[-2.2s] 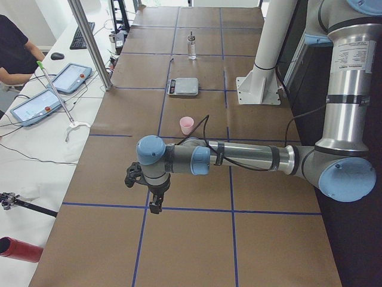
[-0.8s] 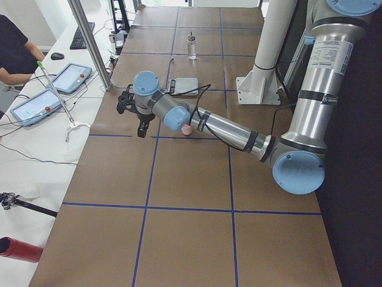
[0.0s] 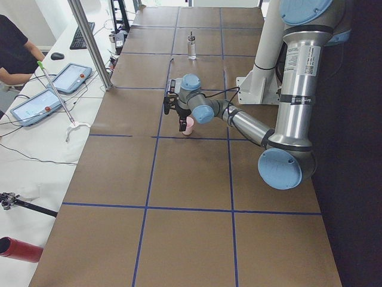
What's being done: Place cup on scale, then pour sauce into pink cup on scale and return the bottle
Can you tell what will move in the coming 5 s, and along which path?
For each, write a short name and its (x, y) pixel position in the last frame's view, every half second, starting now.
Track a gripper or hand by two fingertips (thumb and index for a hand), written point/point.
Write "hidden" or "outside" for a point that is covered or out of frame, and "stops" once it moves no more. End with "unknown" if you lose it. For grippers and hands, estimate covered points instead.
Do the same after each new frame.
pink cup: (187, 126) (187, 126) (187, 125) (186, 121) (185, 104) (184, 87) (183, 77) stops
robot's left gripper: (181, 131)/(180, 117) (187, 135)/(186, 122) (188, 137)/(188, 126) (187, 126)/(187, 125) (180, 98)/(180, 97) (182, 81)/(182, 80) (187, 81)/(187, 81) (189, 80)/(187, 76) (180, 74)/(177, 63) (166, 77)/(164, 64) (161, 86)/(163, 73)
robot's right gripper: (187, 2)/outside (187, 1)/outside (185, 1)/outside (185, 1)/outside (185, 1)/outside (185, 1)/outside outside outside outside (200, 5)/(201, 1) (204, 14)/(206, 10)

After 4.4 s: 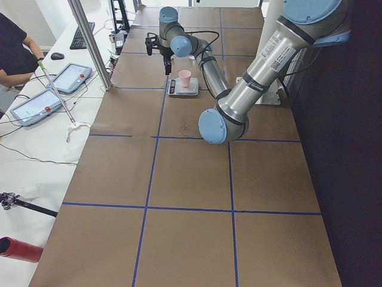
human hand on the left: outside outside outside outside (32, 68)/(36, 70) (29, 69)/(33, 71) (22, 70)/(26, 72) (15, 71)/(20, 73) (15, 72)/(21, 74) stops
human hand on the right: outside outside outside outside (29, 71)/(28, 75) (24, 71)/(23, 75) (15, 71)/(12, 77) (6, 72)/(2, 78) (8, 72)/(4, 78) (10, 73)/(6, 79) (12, 73)/(8, 79)
robot's left gripper: (168, 75)/(166, 62) (162, 84)/(163, 71) (160, 95)/(163, 82) (157, 122)/(163, 109) (150, 144)/(159, 132) (141, 152)/(152, 140) (139, 160)/(150, 147) stops
robot's right gripper: (198, 1)/outside (203, 11)/(205, 7) (204, 26)/(206, 21) (202, 38)/(204, 34) (200, 44)/(201, 39) (198, 48)/(199, 42) (197, 49)/(197, 43) (193, 50)/(193, 43) (190, 49)/(191, 42) (187, 51)/(188, 45) (184, 52)/(184, 47)

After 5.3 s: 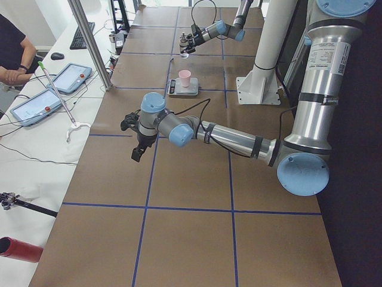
robot's left gripper: (138, 160)/(149, 147) (138, 162)/(149, 149) (137, 168)/(150, 155) (136, 171)/(149, 158) (135, 173)/(148, 159) (135, 176)/(148, 162) (134, 176)/(147, 163) (134, 176)/(146, 162) (133, 175)/(146, 161) (133, 174)/(145, 160) (132, 172)/(145, 159)
robot's right gripper: (181, 51)/(180, 45) (177, 50)/(176, 41) (181, 53)/(179, 43) (181, 53)/(179, 44) (179, 52)/(177, 45) (177, 50)/(174, 43) (176, 48)/(174, 42) (177, 50)/(174, 43) (178, 54)/(176, 46) (179, 59)/(177, 50) (175, 53)/(174, 44)

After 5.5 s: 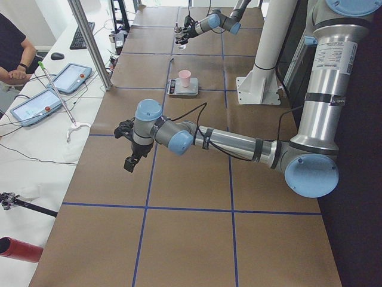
clear sauce bottle with metal spout: (180, 37) (182, 39) (185, 40) (187, 42) (187, 43) stops
robot's right gripper: (176, 42)/(177, 36) (179, 41)/(181, 37) (182, 44)/(184, 39) (183, 46)/(186, 41) (183, 47)/(186, 42) (184, 48)/(188, 41) (189, 46)/(192, 39) (196, 47)/(199, 41) (203, 41)/(204, 33) (203, 22)/(202, 15) (194, 3)/outside

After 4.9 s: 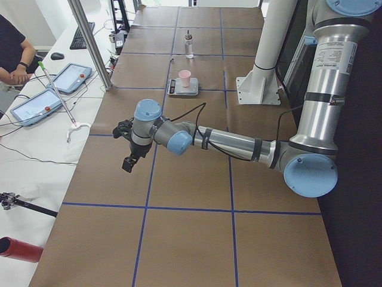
human hand on the left: (18, 74)/(25, 77) (19, 74)/(25, 77) (20, 74)/(26, 76) (21, 73)/(28, 74) (23, 73)/(29, 74) (27, 74)/(32, 74) stops
human hand on the right: (14, 72)/(12, 79) (14, 72)/(12, 78) (15, 72)/(12, 78) (16, 72)/(13, 77) (20, 72)/(17, 78) (25, 73)/(24, 78) stops
robot's left gripper: (129, 171)/(142, 157) (132, 176)/(145, 162) (137, 196)/(151, 180) (156, 218)/(166, 198) (156, 214)/(166, 194) (156, 210)/(166, 190) (156, 209)/(165, 189) (155, 207)/(163, 187) stops
robot's right gripper: (196, 5)/outside outside (189, 3)/outside stops

